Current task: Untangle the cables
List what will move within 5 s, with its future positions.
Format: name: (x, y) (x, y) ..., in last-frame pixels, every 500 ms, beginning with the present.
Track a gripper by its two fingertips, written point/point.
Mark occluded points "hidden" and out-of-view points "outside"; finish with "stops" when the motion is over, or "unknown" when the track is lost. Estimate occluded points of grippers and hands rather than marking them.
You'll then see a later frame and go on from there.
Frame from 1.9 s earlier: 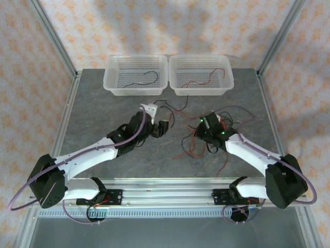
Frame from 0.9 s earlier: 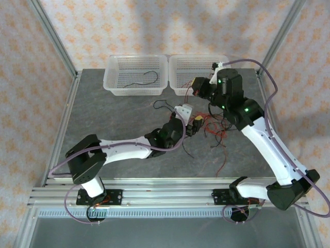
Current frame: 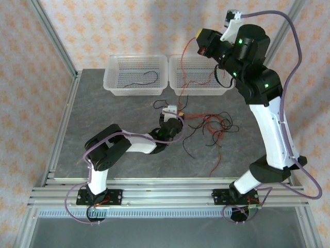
red cable: (187, 76) (195, 57) (195, 67) (195, 79) (193, 83) stops
red cable: (199, 122) (191, 125) (190, 125) (190, 125) (190, 125) (190, 125) (190, 125) (190, 125) (189, 125) (187, 125) (181, 124)
red cable: (214, 143) (214, 143) (214, 143) (214, 143) (214, 143) (214, 143) (214, 143) (214, 143) (214, 143) (209, 142) (199, 137)
red cable: (197, 120) (197, 120) (197, 120) (197, 120) (197, 120) (197, 120) (197, 120) (197, 120) (197, 120) (194, 119) (188, 117)
black cable: (202, 135) (202, 135) (202, 135) (202, 135) (202, 135) (202, 135) (202, 135) (202, 135) (202, 135) (199, 135) (192, 132)
black cable: (214, 127) (214, 127) (214, 127) (214, 127) (214, 127) (214, 127) (214, 127) (214, 127) (214, 127) (210, 127) (202, 127)
black cable: (225, 123) (225, 123) (225, 123) (225, 123) (225, 123) (225, 123) (225, 123) (225, 123) (224, 123) (220, 123) (210, 124)
robot's left gripper: (168, 112)/(180, 113) (153, 121)/(166, 121) (145, 120)/(159, 119) (136, 123)/(150, 122) (133, 125)/(148, 124) (134, 125)/(148, 124) (137, 125)/(151, 123) (140, 124)/(155, 123) (140, 122)/(154, 121) (136, 122)/(150, 120) (132, 122)/(147, 120)
robot's right gripper: (199, 32)/(199, 32) (210, 13)/(210, 13) (216, 19)/(216, 19) (204, 62)/(204, 62) (204, 75)/(204, 75) (200, 76)/(212, 78) (205, 73)/(222, 77) (216, 119)/(232, 127) (210, 145)/(223, 153) (204, 143)/(216, 148) (187, 132)/(198, 137)

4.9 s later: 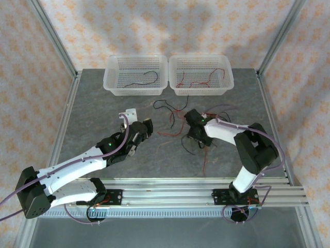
red cable: (185, 125) (172, 121) (171, 120) (170, 120) (170, 120) (170, 118) (171, 114) (171, 107) (171, 99) (173, 92) (179, 86)
red cable: (205, 142) (180, 126) (177, 125) (176, 125) (176, 125) (177, 125) (178, 126) (178, 129) (179, 133) (179, 135) (179, 135)
red cable: (192, 119) (180, 113) (180, 114) (180, 114) (180, 114) (180, 114) (180, 114) (180, 115) (180, 117) stops
black cable: (197, 134) (178, 126) (178, 124) (178, 123) (178, 123) (180, 123) (184, 125) (188, 127) (193, 129) (197, 131) (197, 131)
black cable: (207, 128) (188, 124) (187, 125) (187, 126) (187, 126) (187, 125) (186, 125) (184, 125) (182, 124) stops
black cable: (217, 123) (196, 128) (199, 131) (200, 132) (200, 132) (199, 132) (198, 132) (199, 134) (200, 135) stops
robot's left gripper: (132, 122)/(147, 120) (131, 122)/(146, 120) (145, 126)/(156, 125) (168, 131)/(180, 131) (180, 128)/(180, 128) (180, 117)/(180, 117) (178, 114)/(178, 114) (169, 100)/(169, 100) (163, 84)/(163, 84) (180, 60)/(180, 60) (185, 60)/(185, 60)
robot's right gripper: (192, 136)/(205, 141) (165, 117)/(172, 121) (177, 107)/(185, 111) (204, 109)/(212, 115) (202, 120)/(210, 125) (192, 122)/(199, 126) (175, 121)/(179, 124) (183, 127)/(186, 129) (190, 130)/(194, 133) (196, 120)/(200, 122) (199, 121)/(204, 124)

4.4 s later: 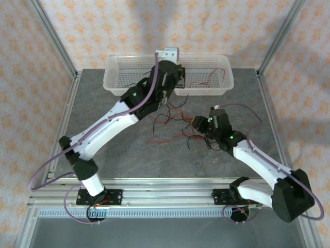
red cable: (171, 93) (178, 87) (184, 82) (188, 81) (193, 79) stops
black cable: (197, 131) (197, 131) (197, 131) (197, 131) (197, 131) (197, 131) (197, 131) (195, 123) (189, 105) (181, 90) (174, 79)
robot's left gripper: (176, 65)/(176, 65) (184, 60)/(184, 60) (188, 62)/(188, 62) (185, 74)/(191, 75) (185, 70)/(197, 73) (168, 62)/(182, 63) (155, 89)/(168, 88) (153, 100)/(165, 99) (163, 109)/(175, 112) (173, 114)/(187, 121) (159, 113)/(175, 117)
robot's right gripper: (194, 121)/(199, 123) (199, 121)/(204, 124) (200, 122)/(205, 125) (201, 123)/(206, 125) (201, 125)/(206, 128) (207, 133)/(213, 135) (208, 145)/(214, 147) (210, 141)/(210, 141) (204, 112)/(204, 112) (197, 93)/(197, 93) (193, 81)/(193, 81)

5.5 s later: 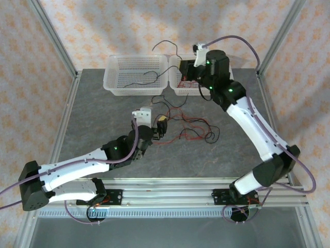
black cable: (165, 62) (156, 68) (147, 73) (143, 80) (144, 80) stops
robot's left gripper: (146, 115)/(162, 117) (134, 119)/(155, 117) (128, 116)/(147, 113) (130, 118)/(148, 115) (135, 120)/(151, 117) (141, 126)/(154, 125) (149, 121)/(158, 122) (152, 114)/(160, 116) (155, 112)/(159, 113) (159, 108)/(159, 108) (171, 105)/(171, 105)
robot's right gripper: (180, 63)/(180, 63) (159, 55)/(159, 55) (151, 63)/(151, 63) (149, 78)/(156, 77) (152, 74)/(160, 73) (164, 72)/(172, 72) (184, 90)/(193, 90) (193, 95)/(201, 96) (197, 101)/(205, 102) (198, 110)/(204, 112) (191, 110)/(196, 114)

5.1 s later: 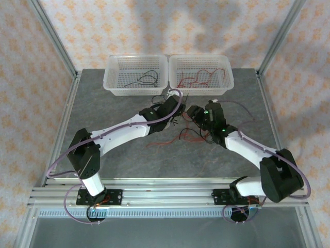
red cable: (179, 137) (180, 142) (180, 144) (182, 146) (185, 148) stops
red cable: (183, 116) (184, 115) (185, 115) (187, 115) (188, 116) (189, 116) (191, 117) stops
black cable: (187, 122) (186, 118) (183, 114) (181, 109) (181, 107) (181, 106) (178, 102) (144, 74) (130, 71) (133, 52) (133, 56)
black cable: (199, 135) (193, 136) (189, 136) (190, 133) (192, 132) (192, 131) (198, 130) (201, 128) stops
robot's left gripper: (172, 106)/(172, 106) (173, 99)/(173, 99) (171, 92)/(171, 92) (166, 76)/(166, 76) (170, 79)/(170, 79) (171, 74)/(171, 74) (166, 67)/(166, 67) (116, 44)/(116, 44) (108, 23)/(108, 23) (99, 3)/(100, 3) (121, 34)/(121, 34)
robot's right gripper: (189, 110)/(194, 115) (188, 109)/(192, 115) (193, 120)/(196, 125) (194, 124)/(197, 128) (202, 117)/(210, 120) (192, 130)/(201, 132) (194, 136)/(195, 136) (199, 136)/(200, 137) stops

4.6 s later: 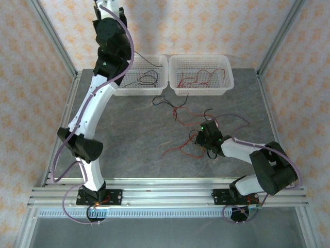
black cable: (134, 47) (133, 58) (132, 70) (133, 74) (135, 77) stops
robot's left gripper: (98, 3)/(98, 3) (126, 45)/(126, 45) (138, 65)/(138, 65) (139, 79)/(142, 78) (133, 64)/(148, 57) (119, 58)/(137, 52) (129, 94)/(145, 91) (133, 105)/(148, 102) (138, 109)/(153, 107) (141, 112)/(156, 110) (144, 114)/(159, 112)
robot's right gripper: (200, 138)/(201, 138) (199, 138)/(200, 138) (199, 138)/(200, 138) (199, 138)/(200, 138) (199, 136)/(202, 137) (200, 135)/(204, 137) (196, 122)/(201, 123) (200, 121)/(204, 122) (201, 128)/(205, 128) (200, 131)/(206, 132) (202, 130)/(202, 130)

